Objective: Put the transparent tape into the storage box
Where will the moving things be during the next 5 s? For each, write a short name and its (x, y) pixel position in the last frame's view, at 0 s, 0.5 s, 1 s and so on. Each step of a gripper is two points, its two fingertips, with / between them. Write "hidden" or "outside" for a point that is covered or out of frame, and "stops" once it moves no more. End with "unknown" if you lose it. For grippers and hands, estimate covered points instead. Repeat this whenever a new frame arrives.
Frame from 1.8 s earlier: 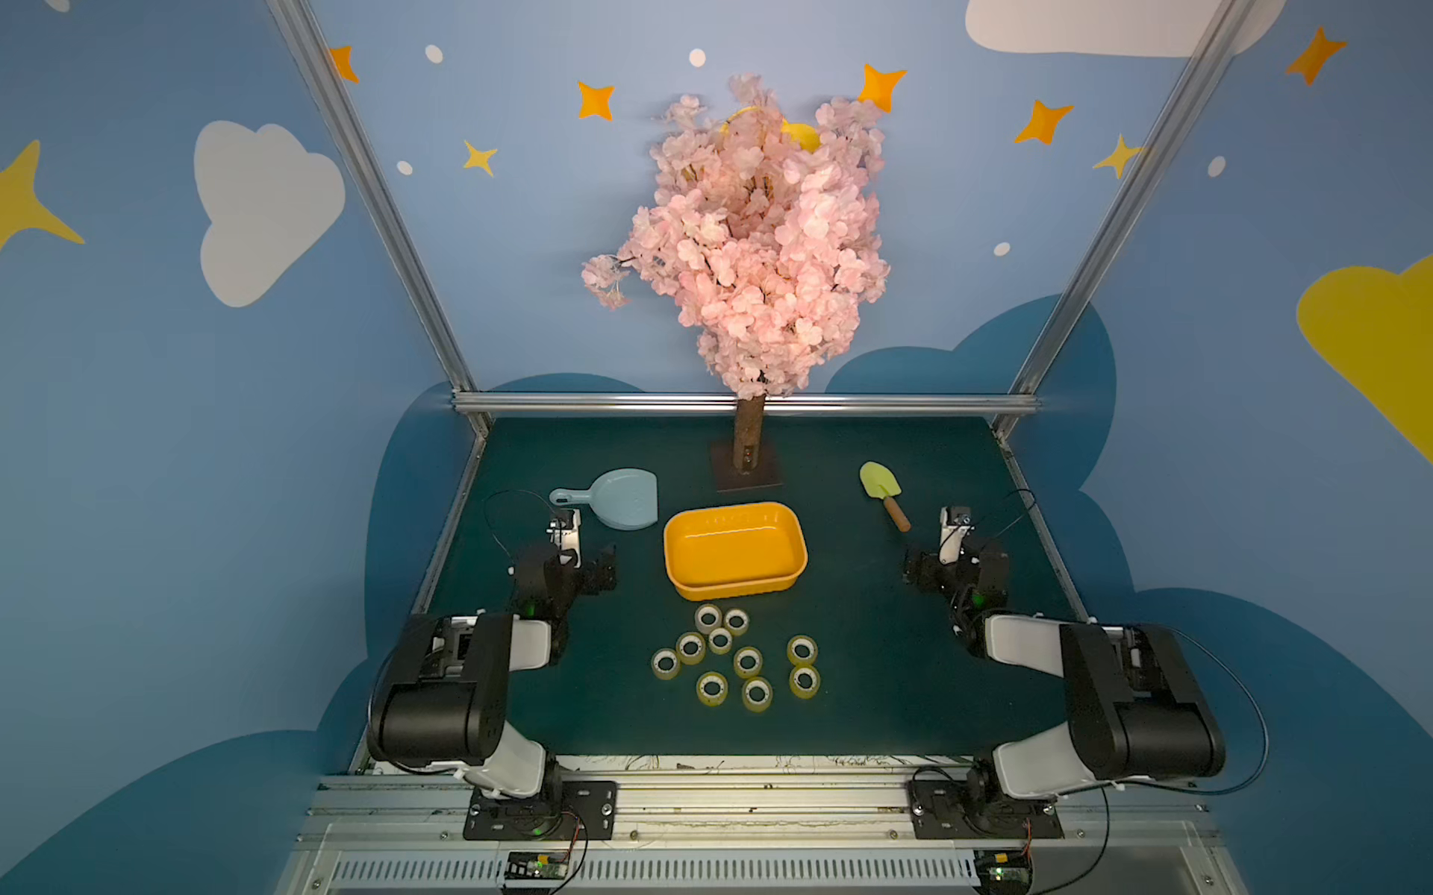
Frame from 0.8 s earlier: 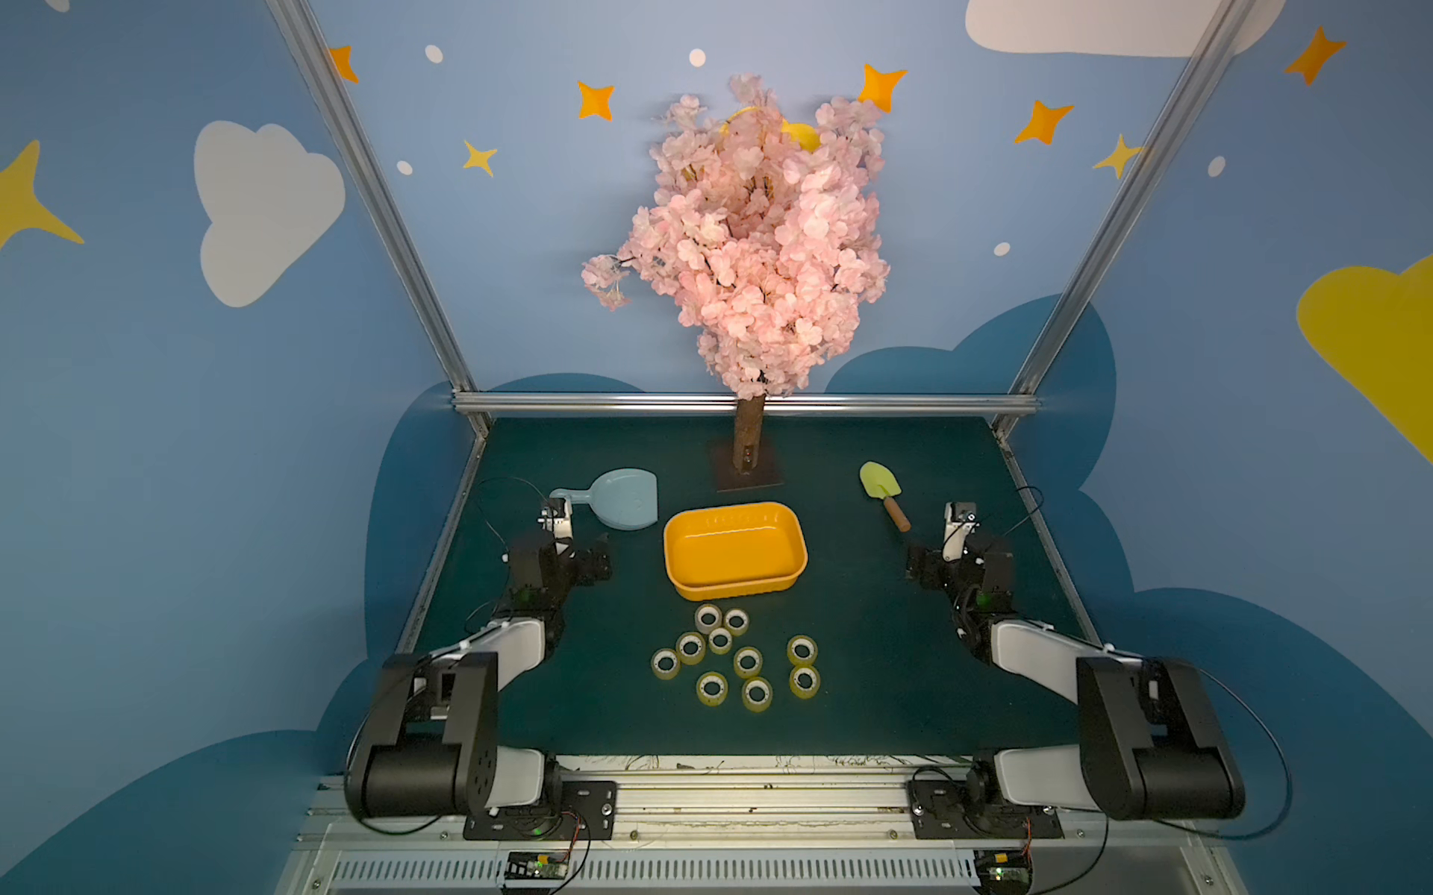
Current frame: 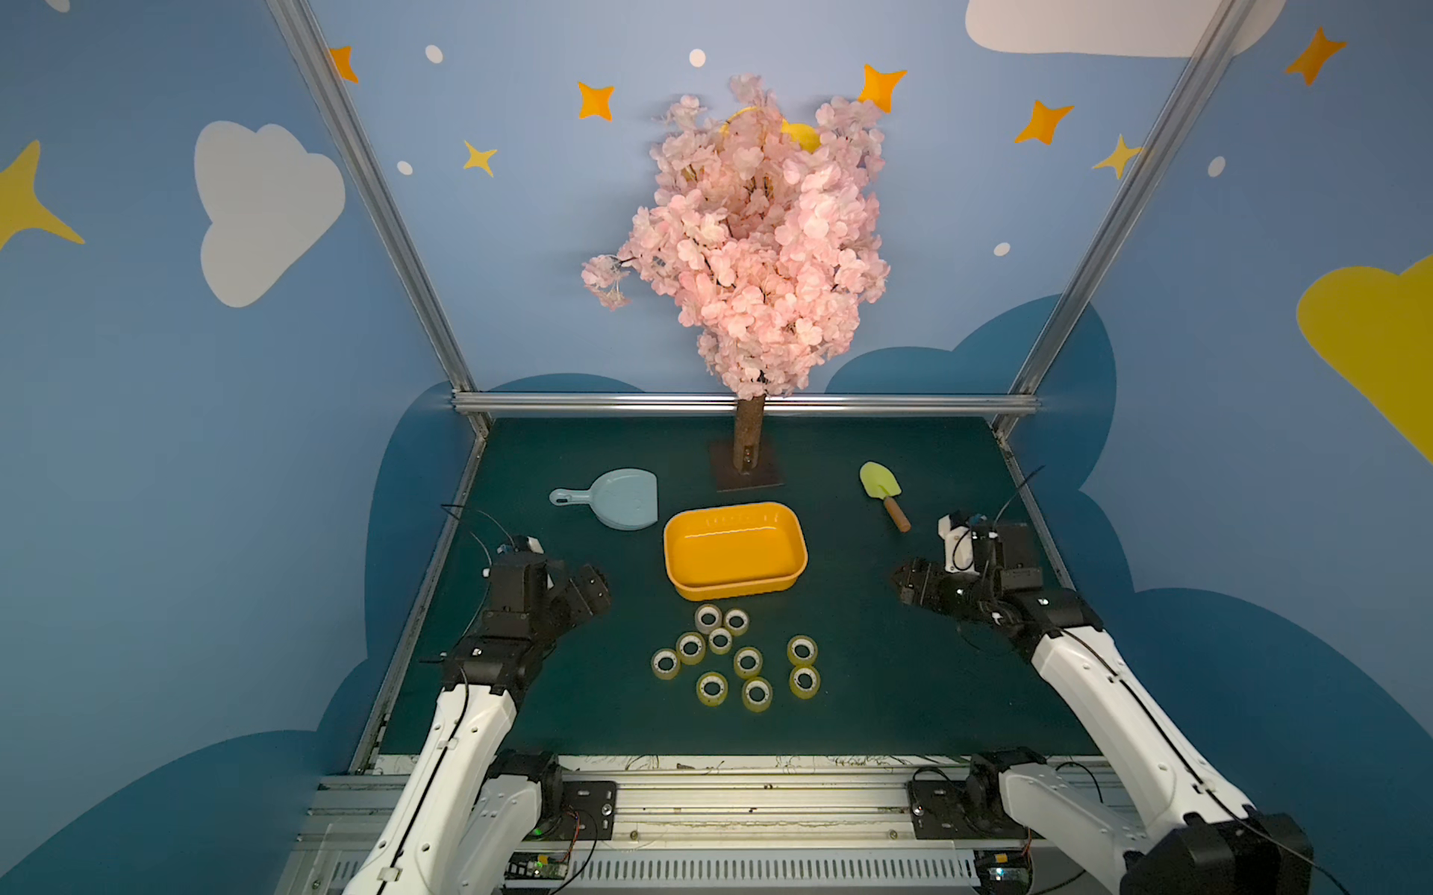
transparent tape roll: (802, 651) (802, 651) (802, 651) (802, 651) (800, 651) (799, 653) (799, 656) (802, 658) (817, 655) (835, 633) (822, 589)
left gripper: (609, 600)/(596, 571) (629, 566)/(618, 539) (633, 574)/(623, 548) (634, 579)/(626, 552) (631, 578)/(624, 551) stops
right gripper: (898, 595)/(902, 566) (862, 629)/(871, 602) (832, 635)/(839, 610) (810, 644)/(814, 621) (808, 651)/(809, 629) (809, 655)/(808, 633) (808, 656)/(805, 636) (807, 658)/(803, 639) (816, 656)/(814, 642) (838, 639)/(836, 625) (830, 598)/(829, 582)

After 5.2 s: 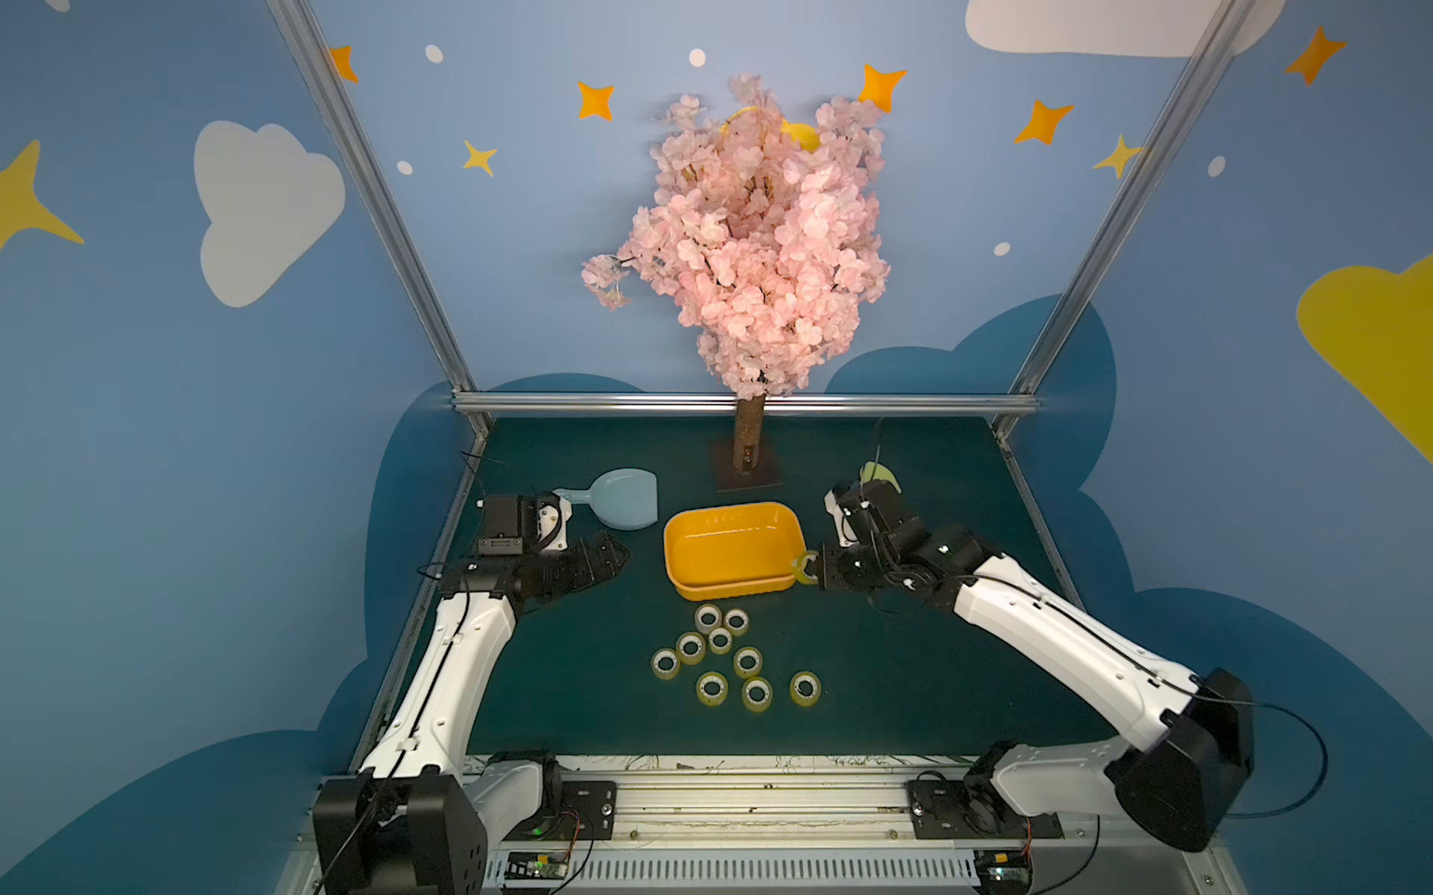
transparent tape roll: (808, 568) (737, 549) (706, 544) (695, 551) stops
right gripper: (817, 577)/(817, 562) (744, 552)/(744, 540) (713, 546)/(713, 535) (702, 548)/(702, 535) (726, 538)/(726, 521) (813, 631)/(815, 609) (820, 672)/(822, 650) (811, 691)/(810, 670) (811, 694)/(808, 677) (817, 691)/(813, 677) (829, 677)/(827, 663)

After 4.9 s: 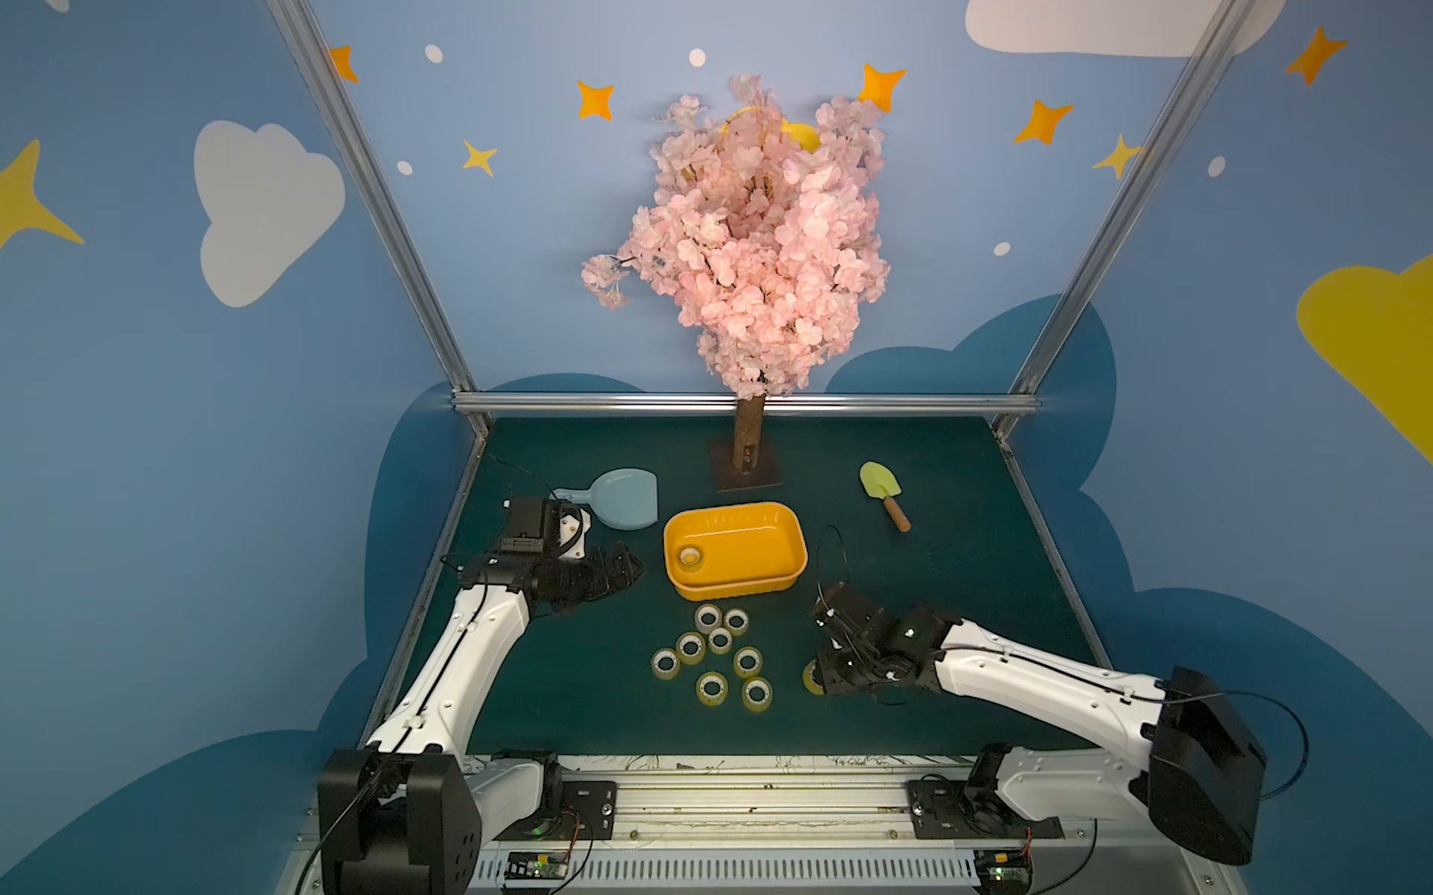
transparent tape roll: (817, 676) (834, 646) (816, 606) (770, 549) (736, 541) (722, 544) stops
left gripper: (640, 573)/(631, 550) (643, 526)/(629, 504) (646, 531)/(633, 509) (638, 529)/(625, 507) (636, 526)/(621, 504) (636, 527)/(620, 505) (633, 531)/(618, 509) stops
right gripper: (824, 682)/(822, 669) (847, 655)/(845, 639) (828, 613)/(828, 599) (777, 554)/(776, 541) (741, 545)/(738, 532) (732, 543)/(730, 527) (733, 548)/(732, 529) (738, 575)/(738, 554) (731, 584)/(731, 562) (722, 575)/(722, 553) (716, 564)/(716, 543)

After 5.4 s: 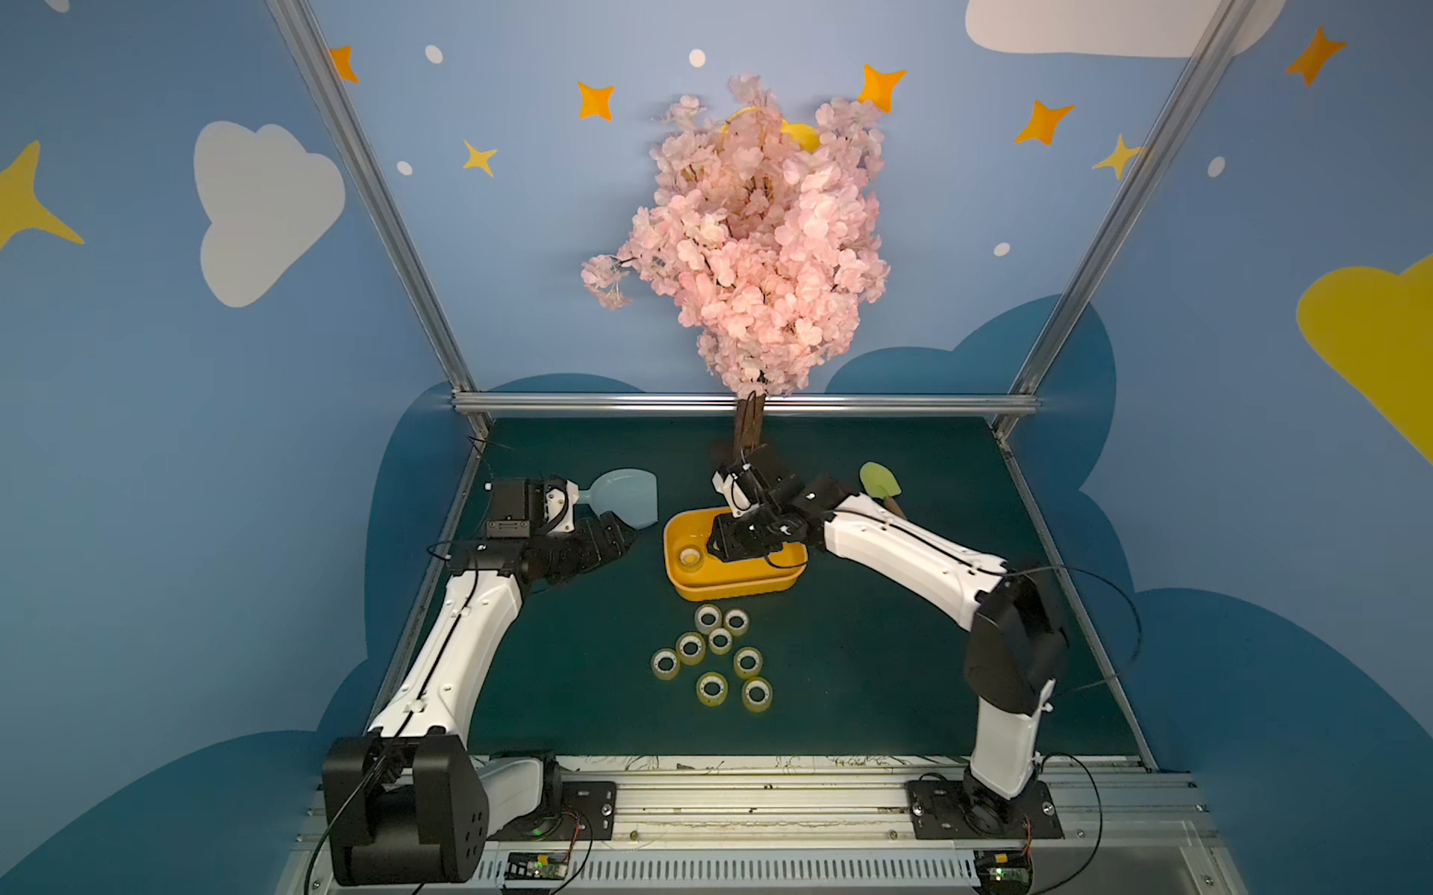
transparent tape roll: (748, 662) (748, 662) (748, 662) (748, 662) (759, 664) (765, 666) (766, 664) (775, 645) (786, 590) (773, 551) (753, 542)
right gripper: (712, 555)/(712, 535) (781, 647)/(779, 624) (763, 654)/(759, 633) (757, 665)/(750, 644) (771, 667)/(764, 649) (774, 670)/(767, 653) (769, 670)/(764, 656) (780, 653)/(775, 638) (789, 598)/(785, 582) (774, 556)/(771, 542) (753, 547)/(750, 533)

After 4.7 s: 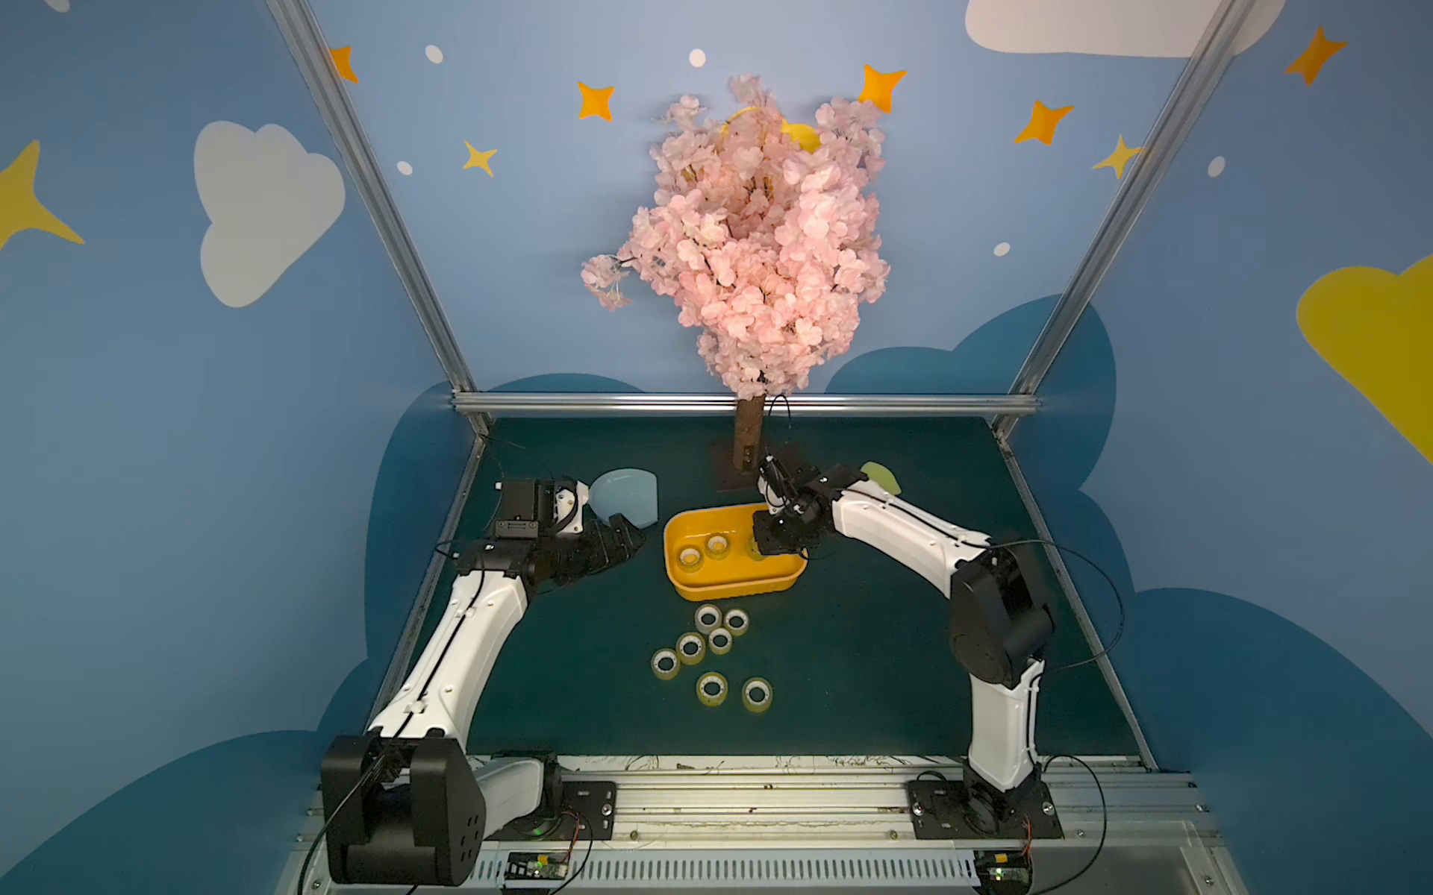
transparent tape roll: (757, 696) (757, 696) (757, 696) (757, 696) (757, 696) (757, 696) (757, 696) (757, 696) (757, 696) (759, 698) (782, 612)
left gripper: (643, 544)/(627, 519) (643, 544)/(627, 519) (643, 544)/(627, 519) (643, 544)/(627, 519) (641, 548)/(627, 523) (642, 564)/(629, 539) (647, 572)/(635, 549) stops
right gripper: (764, 548)/(759, 535) (746, 546)/(743, 533) (743, 546)/(739, 528) (743, 568)/(739, 547) (753, 621)/(748, 596) (782, 650)/(777, 624) (776, 663)/(772, 638) (761, 671)/(755, 647) (759, 700)/(755, 678) (761, 700)/(757, 685) (788, 619)/(783, 604)

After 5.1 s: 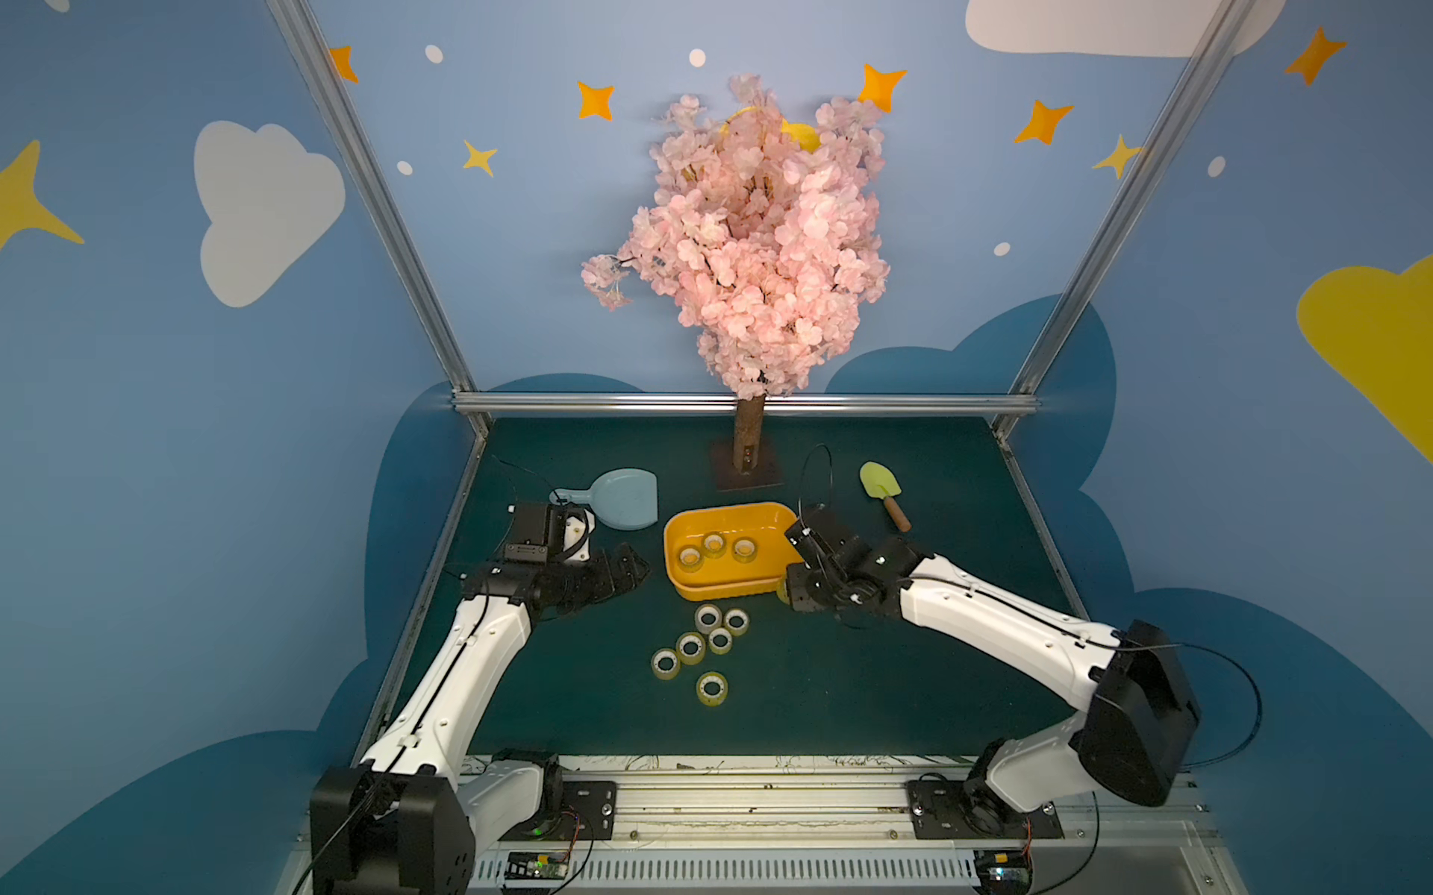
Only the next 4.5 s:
transparent tape roll: (788, 588) (775, 539) hidden hidden (773, 539) stops
right gripper: (795, 597)/(790, 582) (772, 544)/(770, 529) (772, 538)/(770, 524) (780, 535)/(777, 516) (791, 589)/(789, 567) (768, 664)/(763, 641) (723, 682)/(714, 660) (716, 689)/(706, 669) (714, 693)/(703, 676) (715, 696)/(707, 681)

